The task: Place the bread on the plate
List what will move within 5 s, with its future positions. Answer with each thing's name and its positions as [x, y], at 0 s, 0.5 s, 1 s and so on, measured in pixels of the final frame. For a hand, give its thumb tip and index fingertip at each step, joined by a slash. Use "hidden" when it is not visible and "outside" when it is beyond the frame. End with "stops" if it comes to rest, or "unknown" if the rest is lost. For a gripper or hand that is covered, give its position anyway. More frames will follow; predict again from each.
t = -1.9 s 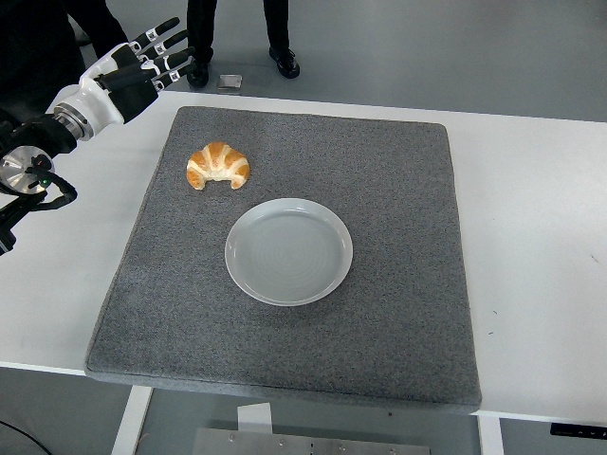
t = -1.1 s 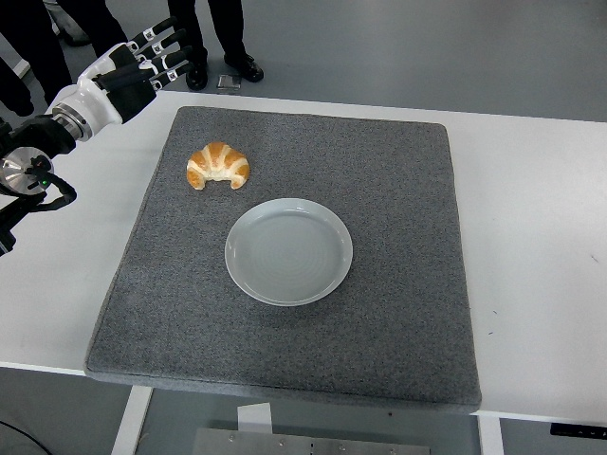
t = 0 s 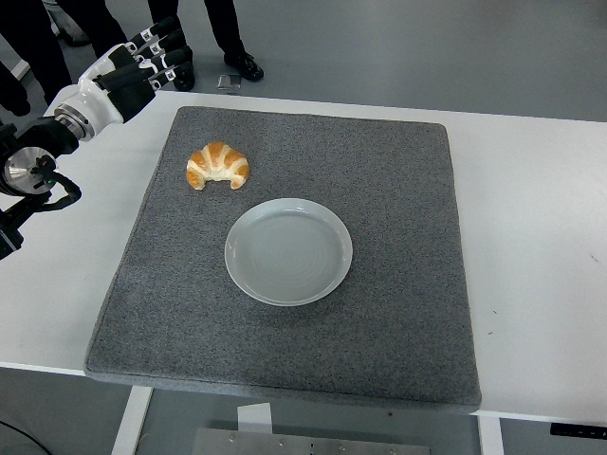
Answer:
croissant: [218, 164] [218, 164] [218, 164] [218, 164] [218, 164] [218, 164] [218, 164] [218, 164] [219, 168] [219, 164] [188, 129]
white and black robot hand: [188, 52]/[174, 20] [172, 11]/[164, 1] [175, 117]/[196, 37] [187, 169]/[212, 97] [206, 179]/[223, 112] [215, 183]/[230, 120] [220, 182]/[234, 123] [222, 183]/[236, 131] [223, 184]/[235, 151] [223, 177]/[235, 148] [193, 143]/[205, 113]

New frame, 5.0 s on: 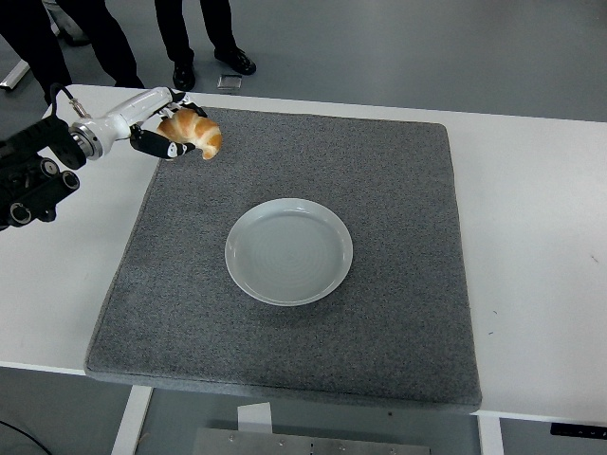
croissant: [190, 133] [159, 50] [183, 10] [266, 56] [292, 137] [284, 206] [288, 234] [289, 246] [286, 246] [286, 235] [284, 232]
white and black robot hand: [194, 147]/[207, 117] [161, 62]/[173, 43] [185, 22]/[200, 0] [267, 72]/[292, 38] [289, 152]/[322, 126] [281, 219]/[313, 197] [286, 246]/[315, 224] [287, 257]/[316, 236] [284, 259]/[312, 237] [284, 251]/[317, 215] [280, 256]/[319, 205]

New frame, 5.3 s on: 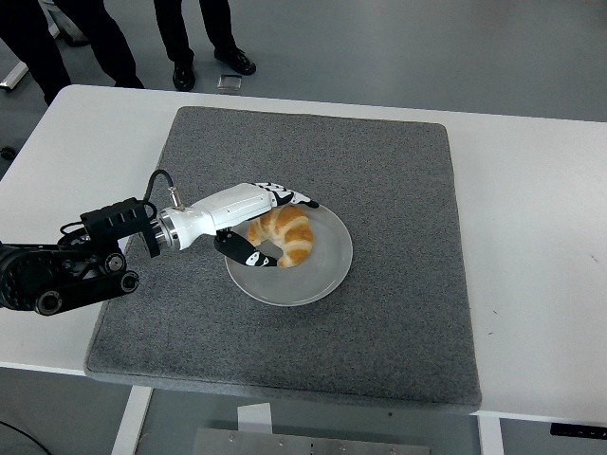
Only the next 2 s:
white and black robot hand: [277, 263]/[319, 206] [275, 194]/[299, 120] [237, 108]/[239, 33] [187, 55]/[173, 1] [149, 46]/[132, 0]

